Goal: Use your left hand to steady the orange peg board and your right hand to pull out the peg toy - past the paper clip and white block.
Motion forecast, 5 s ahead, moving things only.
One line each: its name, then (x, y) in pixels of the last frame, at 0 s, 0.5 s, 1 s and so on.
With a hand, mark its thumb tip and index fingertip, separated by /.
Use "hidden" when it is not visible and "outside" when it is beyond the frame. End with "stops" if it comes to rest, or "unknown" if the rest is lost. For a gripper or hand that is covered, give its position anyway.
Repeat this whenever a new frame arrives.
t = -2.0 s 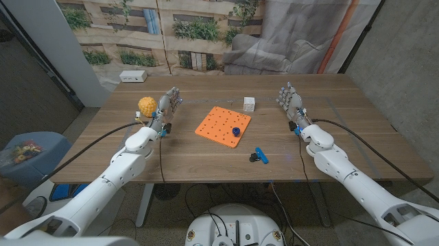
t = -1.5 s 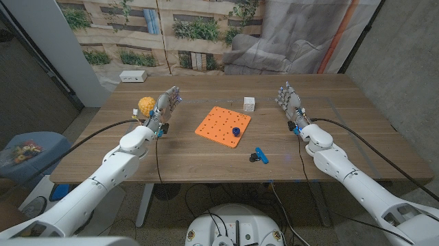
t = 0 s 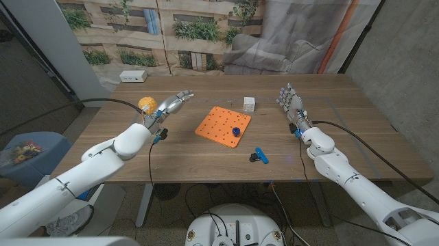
left robot hand: (193, 95)/(191, 91) (201, 104)/(197, 96) (208, 113)/(203, 102) (215, 120)/(211, 108) (221, 127)/(219, 115) (225, 134)/(224, 122) (227, 139)/(226, 127) stops

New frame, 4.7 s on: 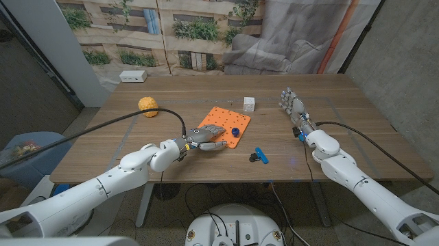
right robot hand: (289, 88)/(283, 92) (281, 89)/(278, 91) (273, 94)/(272, 90) (261, 98)/(263, 92) (255, 105)/(256, 93) (251, 112)/(251, 96) (247, 120)/(246, 101) (245, 126)/(242, 106) (243, 131)/(238, 110) (242, 135)/(235, 115) (240, 135)/(234, 117)

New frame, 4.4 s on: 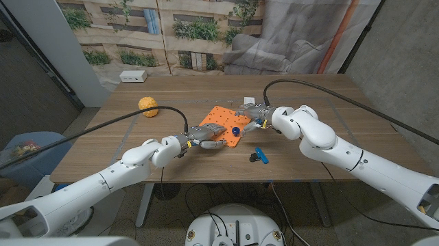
right robot hand: (242, 135)/(235, 114) (241, 135)/(235, 117) (239, 135)/(234, 120) (238, 134)/(235, 122) stops

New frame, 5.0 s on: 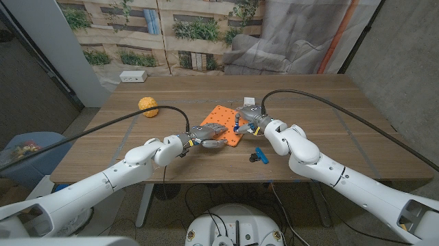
blue peg toy: (237, 128) (237, 127) (237, 126) (237, 125) (238, 122) (240, 119) (243, 116) (248, 112) (253, 109) (258, 106) (263, 105)
left robot hand: (227, 141)/(227, 128) (227, 140)/(227, 128) (228, 140)/(228, 128) (228, 140)/(228, 128) (228, 140)/(228, 128) (227, 140)/(227, 128) (226, 141)/(227, 129) (226, 140)/(226, 129) (225, 140)/(226, 129) (225, 137)/(226, 126) (225, 131)/(225, 121)
right robot hand: (236, 131)/(237, 124) (236, 130)/(237, 123) (236, 129)/(237, 122) (236, 127)/(237, 121) (236, 124)/(239, 118) (238, 121)/(241, 115) (241, 117)/(244, 111) (245, 113)/(249, 107) (250, 110)/(254, 103) (255, 107)/(259, 101) (261, 105)/(265, 99)

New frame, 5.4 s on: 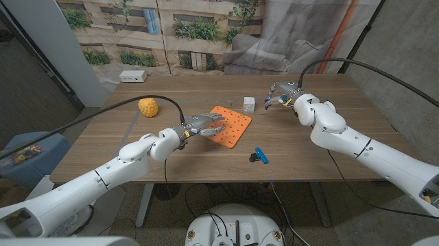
blue peg toy: (268, 103) (271, 105) (275, 106) (279, 107) (279, 109) (278, 110) (277, 110) (277, 113) (277, 115) (279, 117) (281, 118)
left robot hand: (225, 127)/(225, 118) (217, 118)/(215, 110) (209, 110)/(205, 103) (201, 102)/(195, 97) (199, 101)/(192, 96) (198, 101)/(191, 96) (198, 102)/(192, 97) (197, 101)/(192, 97) (194, 101)/(189, 97) (189, 99)/(184, 96) (184, 97)/(179, 95)
right robot hand: (265, 104)/(269, 98) (269, 105)/(273, 99) (273, 107)/(276, 100) (277, 108)/(279, 101) (277, 109)/(279, 103) (276, 109)/(277, 103) (275, 109)/(276, 103) (272, 111)/(274, 103) (270, 111)/(273, 101) (268, 109)/(272, 98) (267, 105)/(273, 94)

